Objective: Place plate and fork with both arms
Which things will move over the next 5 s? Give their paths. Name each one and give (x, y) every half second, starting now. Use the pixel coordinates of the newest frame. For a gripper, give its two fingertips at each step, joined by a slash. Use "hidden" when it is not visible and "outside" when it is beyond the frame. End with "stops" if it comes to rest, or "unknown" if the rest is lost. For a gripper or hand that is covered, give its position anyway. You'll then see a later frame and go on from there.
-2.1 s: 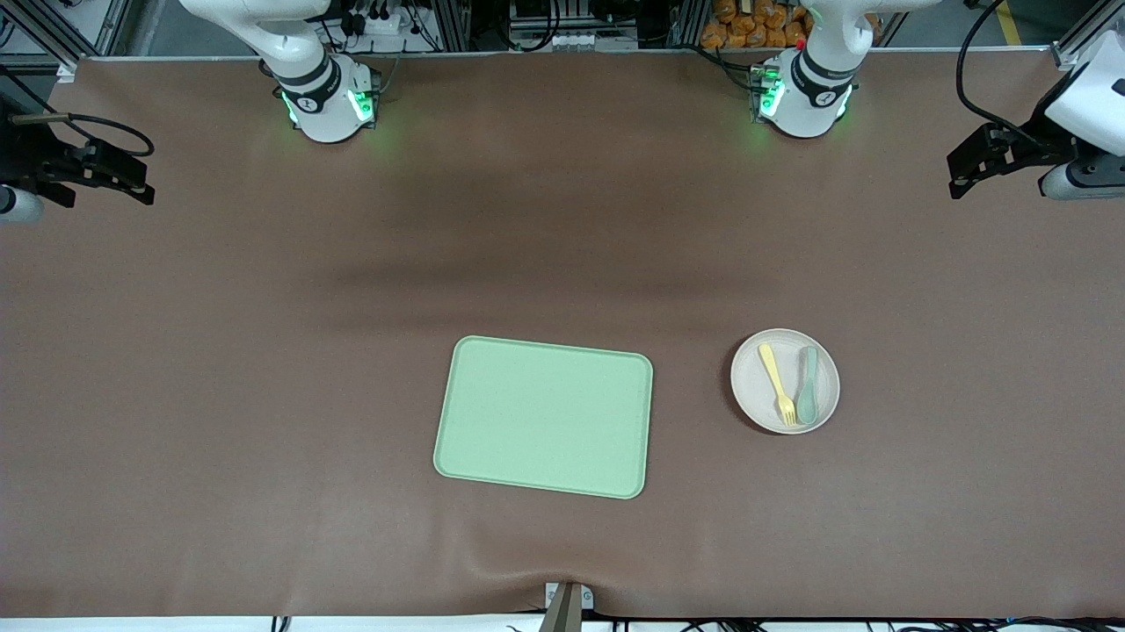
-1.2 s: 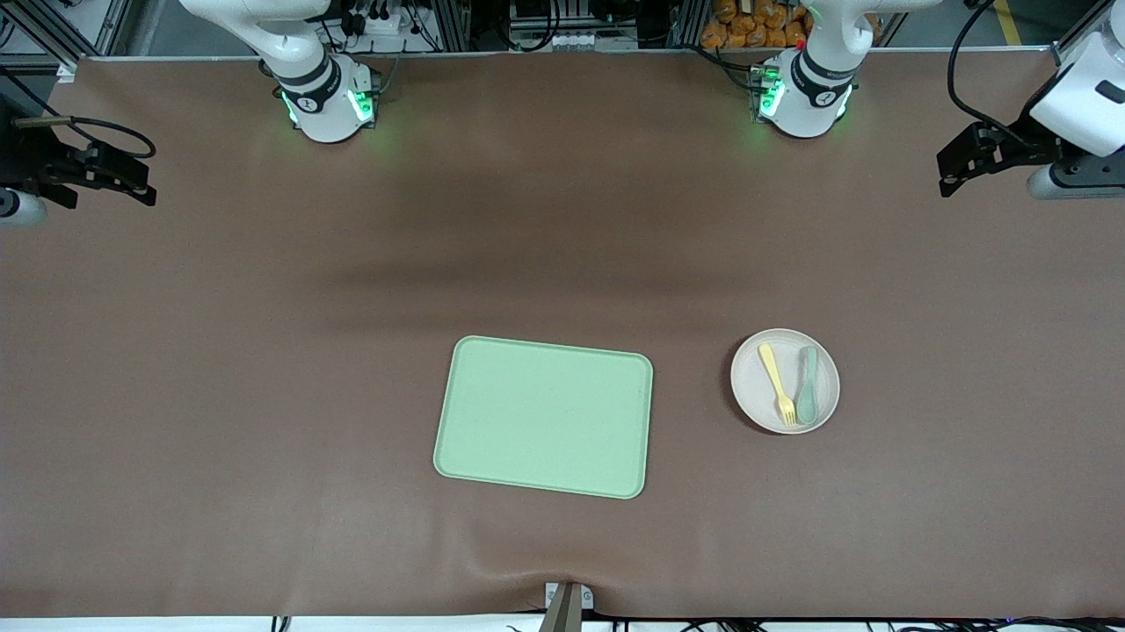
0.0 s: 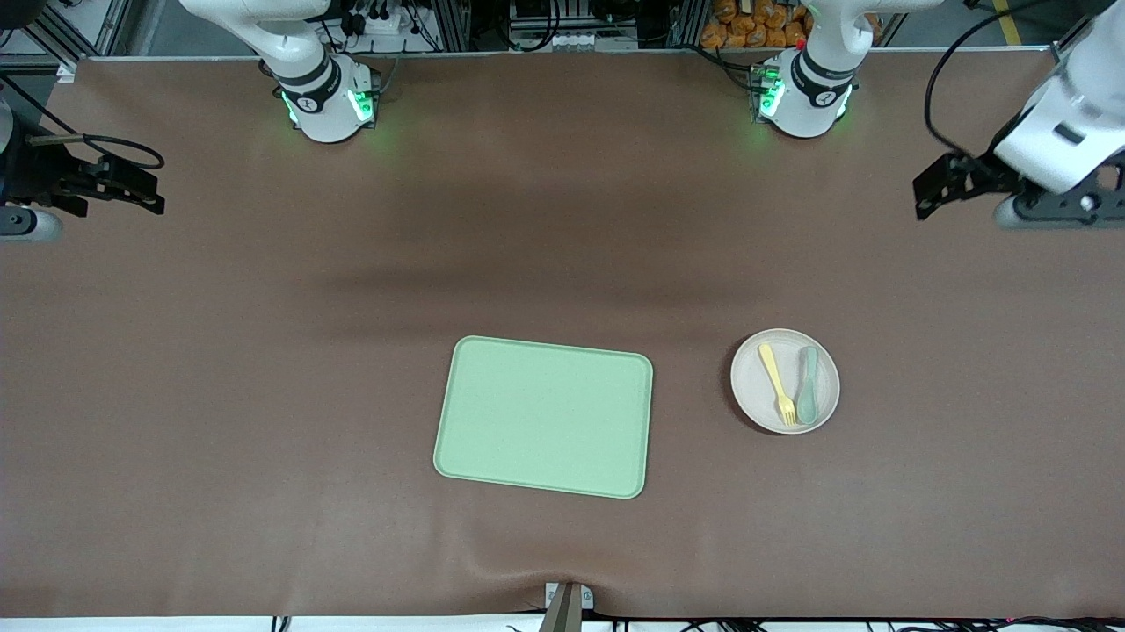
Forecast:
round beige plate: (786, 381) (786, 381) (786, 381) (786, 381) (785, 382) (775, 388) (718, 403) (625, 405) (589, 414) stops
yellow fork: (777, 384) (777, 384) (777, 384) (777, 384) (777, 385) (769, 391) (714, 406) (622, 408) (587, 416) stops
pale green spoon: (809, 384) (809, 384) (809, 384) (809, 384) (808, 385) (801, 391) (746, 404) (652, 408) (616, 414) stops
robot's left gripper: (919, 218)/(994, 217) (865, 312)/(925, 312) (848, 363)/(899, 360) (833, 381)/(874, 377) (828, 384)/(857, 381) (824, 383)/(827, 382) (767, 399)/(769, 399) (661, 396)/(663, 396) (630, 404)/(635, 404) (641, 404)/(681, 402) (791, 328)/(856, 322)
robot's right gripper: (88, 210)/(159, 207) (94, 214)/(164, 212) (99, 218)/(168, 215) (101, 219)/(170, 216) (101, 219)/(170, 216) (101, 219)/(170, 216) (101, 219)/(170, 216) (101, 219)/(170, 216) (112, 225)/(180, 222) (271, 306)/(327, 291) (484, 370)/(533, 350)

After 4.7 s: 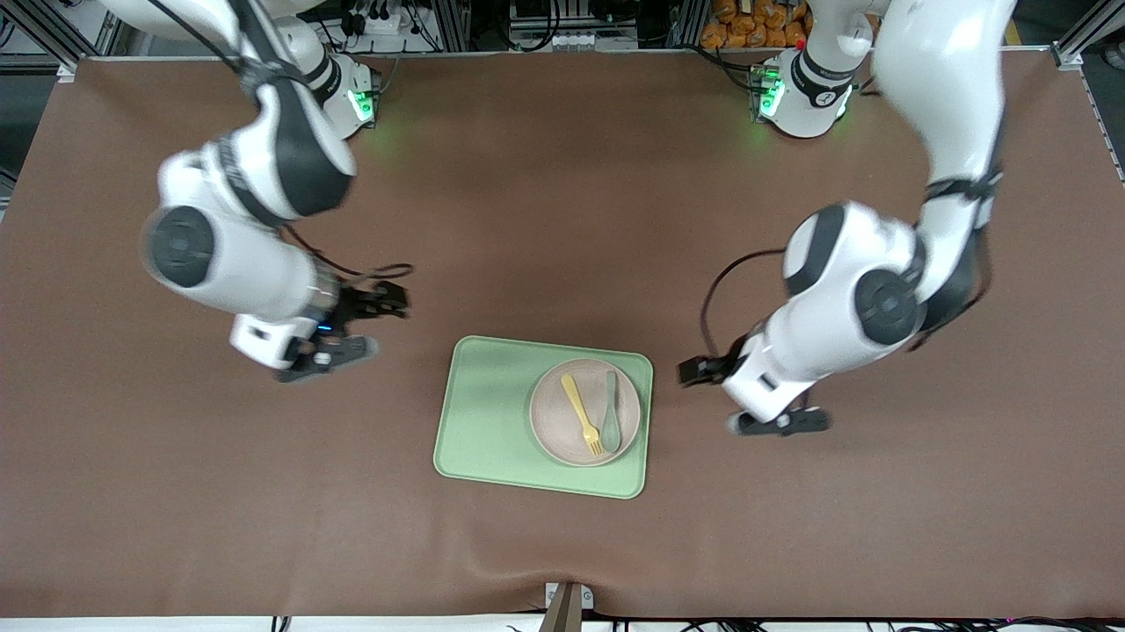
yellow fork: (582, 414) (582, 414) (582, 414) (582, 414) (582, 414) (582, 417) (575, 430) (535, 427) (492, 414) (483, 411) (483, 411)
robot's left gripper: (683, 382)/(736, 380) (837, 301)/(906, 292) (904, 244)/(976, 230) (921, 249)/(992, 232) (925, 248)/(996, 230) (930, 241)/(1001, 224) (924, 240)/(995, 224) (920, 240)/(992, 224) (914, 239)/(986, 224) stops
robot's right gripper: (344, 331)/(397, 312) (535, 378)/(581, 358) (544, 406)/(587, 386) (544, 404)/(586, 384) (546, 403)/(588, 382) (558, 407)/(584, 393) (562, 410)/(575, 404) (528, 409)/(543, 406) (484, 391)/(498, 393) (444, 391)/(485, 398) (318, 375)/(371, 377)

